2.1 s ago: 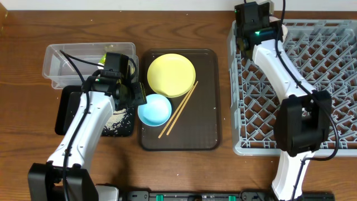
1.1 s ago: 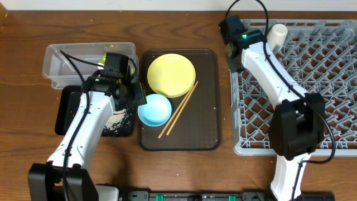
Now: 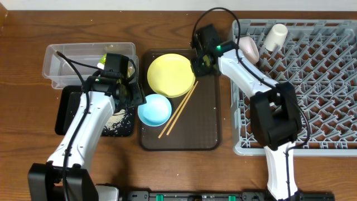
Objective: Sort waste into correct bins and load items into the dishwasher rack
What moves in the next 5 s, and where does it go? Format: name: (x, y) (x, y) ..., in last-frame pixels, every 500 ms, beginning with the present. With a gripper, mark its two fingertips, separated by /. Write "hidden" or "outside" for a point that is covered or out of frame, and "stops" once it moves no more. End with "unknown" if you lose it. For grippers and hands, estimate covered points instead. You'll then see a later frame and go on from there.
yellow plate: (171, 75) (174, 76) (186, 69) (234, 38) (286, 56) (300, 62) (297, 71) (292, 72) (287, 71) (282, 70) (281, 70)
robot's left gripper: (125, 103)/(142, 97) (125, 103)/(142, 97) (125, 103)/(142, 97) (124, 103)/(142, 97) (124, 103)/(143, 97) (124, 103)/(143, 97) (124, 103)/(143, 97) (124, 103)/(143, 97) (124, 103)/(143, 97) (113, 108)/(132, 100) (94, 117)/(111, 104)
robot's right gripper: (194, 71)/(202, 68) (198, 71)/(198, 71) (202, 61)/(202, 61) (272, 25)/(272, 25) (319, 36)/(319, 36) (339, 43)/(339, 43) (325, 54)/(325, 54) (272, 57)/(282, 53) (251, 60)/(272, 51) (202, 75)/(216, 65) (170, 101)/(179, 94)

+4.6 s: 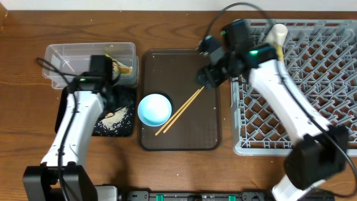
yellow plate: (281, 70) (281, 70) (281, 70) (281, 70) (281, 70) (282, 69) (289, 69) (296, 69) stops
light blue bowl: (155, 110) (155, 110) (175, 98) (204, 80) hidden hidden (274, 69) (270, 75) (259, 85) (253, 90) (251, 93)
robot's left gripper: (107, 111)/(125, 101) (94, 117)/(111, 104) stops
robot's right gripper: (194, 81)/(207, 72) (169, 104)/(177, 98) (172, 102)/(172, 102) (213, 67)/(213, 67) (265, 58)/(265, 58) (279, 57)/(279, 57) (279, 58)/(279, 58) (277, 66)/(277, 66) (259, 73)/(260, 72) (235, 80)/(245, 76) (291, 57)/(291, 57)

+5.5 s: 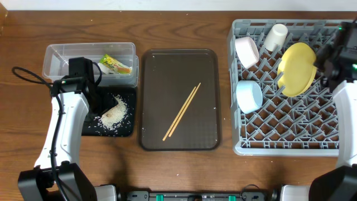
yellow plate: (297, 69) (292, 69) (287, 69) (290, 69) (293, 69) (297, 69) stops
wooden chopstick: (185, 109) (185, 109) (185, 109) (185, 109) (185, 109) (185, 109) (197, 116) (200, 118) (202, 118) (205, 110) (220, 94)
robot's right gripper: (340, 59)/(340, 59) (301, 63)/(301, 63) (301, 59)/(301, 59) (259, 60)/(267, 59) (198, 90)/(208, 88) (175, 106)/(184, 103) (181, 114)/(190, 112) (195, 108)/(206, 107) (200, 122)/(209, 122) (201, 118)/(201, 118) (221, 91)/(221, 91)

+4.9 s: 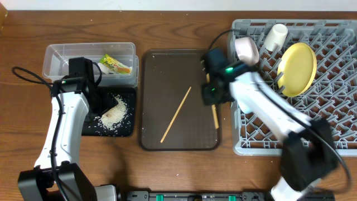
wooden chopstick: (211, 95) (257, 88) (272, 104) (272, 111) (268, 116) stops
wooden chopstick: (176, 114) (176, 114) (176, 114) (176, 114) (176, 114) (178, 115) (180, 116) (188, 111) (205, 98) (229, 88) (273, 96)
robot's right gripper: (214, 97)/(214, 97) (259, 90)/(259, 90) (276, 105)/(276, 105) (269, 111)/(281, 111) (252, 85)/(264, 85) (190, 95)/(201, 92) (172, 111)/(184, 107) (186, 112)/(191, 110) (199, 101)/(199, 101) (231, 77)/(231, 77) (276, 86)/(276, 86)

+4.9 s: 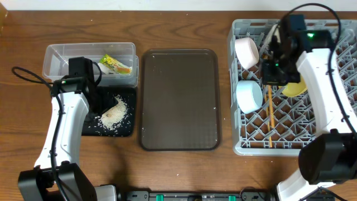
wooden chopstick: (269, 93) (278, 107) (273, 116) stops
robot's left gripper: (94, 116)/(111, 103) (94, 116)/(111, 103) (94, 116)/(111, 103) (107, 103)/(126, 96) (120, 111)/(140, 110) (105, 116)/(128, 116) (103, 121)/(126, 121) stops
robot's right gripper: (270, 83)/(270, 83) (278, 99)/(278, 99) (277, 100)/(286, 100) (263, 74)/(278, 75) (258, 68)/(286, 70) (268, 85)/(300, 86) (268, 102)/(300, 104) (267, 110)/(298, 113) (273, 115)/(306, 118) (273, 106)/(306, 107) (268, 112)/(300, 114)

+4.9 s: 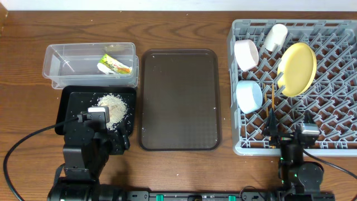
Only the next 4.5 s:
robot's left gripper: (103, 121)/(126, 121) (103, 121)/(126, 121) (103, 121)/(126, 121) (103, 124)/(127, 124) (106, 122)/(128, 122) (105, 114)/(127, 115) stops
robot's right gripper: (272, 109)/(305, 111) (267, 113)/(298, 114) stops

